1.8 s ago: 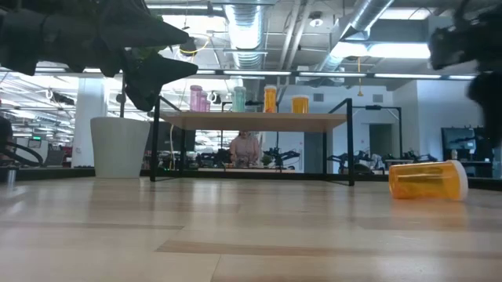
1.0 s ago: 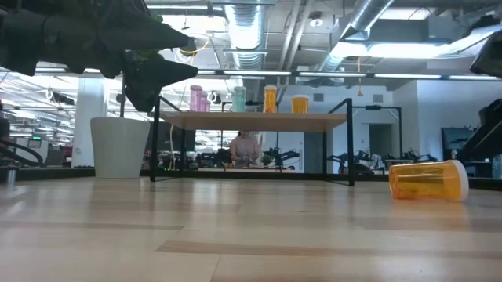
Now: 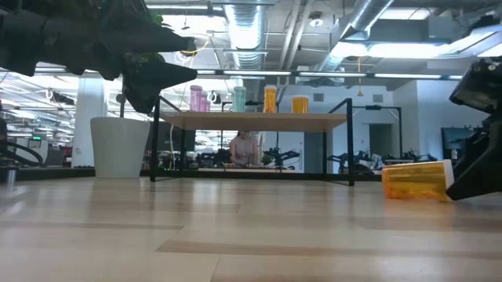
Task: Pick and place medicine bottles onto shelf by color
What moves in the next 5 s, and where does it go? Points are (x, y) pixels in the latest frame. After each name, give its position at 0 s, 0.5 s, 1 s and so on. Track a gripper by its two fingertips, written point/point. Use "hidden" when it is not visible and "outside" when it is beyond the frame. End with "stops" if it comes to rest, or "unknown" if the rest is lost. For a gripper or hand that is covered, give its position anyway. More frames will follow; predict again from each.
orange pill bottle with white cap: (417, 181) (409, 157) (402, 134) (375, 94) (331, 48) (322, 78) (315, 90) (311, 96) stops
robot's left gripper: (196, 74)/(188, 48) (196, 74)/(188, 48) (196, 74)/(188, 48) (196, 73)/(189, 47) (196, 74)/(188, 48) (195, 77)/(187, 52) (194, 83)/(186, 58) stops
robot's right gripper: (439, 193)/(429, 192) (432, 193)/(428, 194) (427, 182)/(423, 184) (390, 80)/(390, 92) (340, 37)/(348, 51) (328, 66)/(339, 76) (317, 85)/(328, 93) stops

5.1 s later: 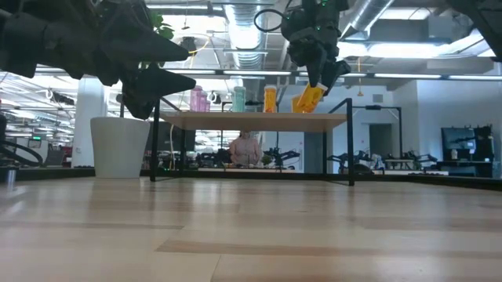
orange pill bottle with white cap: (311, 97) (311, 97) (311, 97) (311, 98) (310, 98) (302, 100) stops
robot's left gripper: (195, 83)/(188, 58) (195, 83)/(188, 58) (195, 83)/(188, 58) (195, 83)/(188, 58) (195, 83)/(188, 58) (195, 83)/(188, 58) (195, 83)/(188, 58) (201, 46)/(191, 14) outside outside outside
robot's right gripper: (317, 86)/(329, 95) (317, 86)/(329, 95) (317, 85)/(328, 94) (316, 85)/(327, 94) (316, 85)/(329, 95) (310, 83)/(327, 96) (326, 57)/(339, 70) outside/(362, 5) outside/(369, 9) outside/(346, 19) (329, 31)/(317, 64)

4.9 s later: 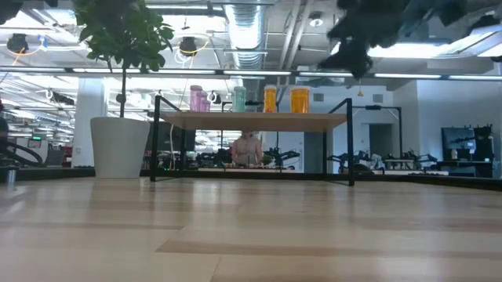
robot's left gripper: outside outside (125, 34)/(120, 25) (123, 56)/(123, 56) (120, 46)/(120, 46) (110, 48)/(110, 48) stops
robot's right gripper: (330, 43)/(322, 77) outside outside (417, 18)/(416, 18) (418, 53)/(418, 53) (417, 60)/(412, 63) stops

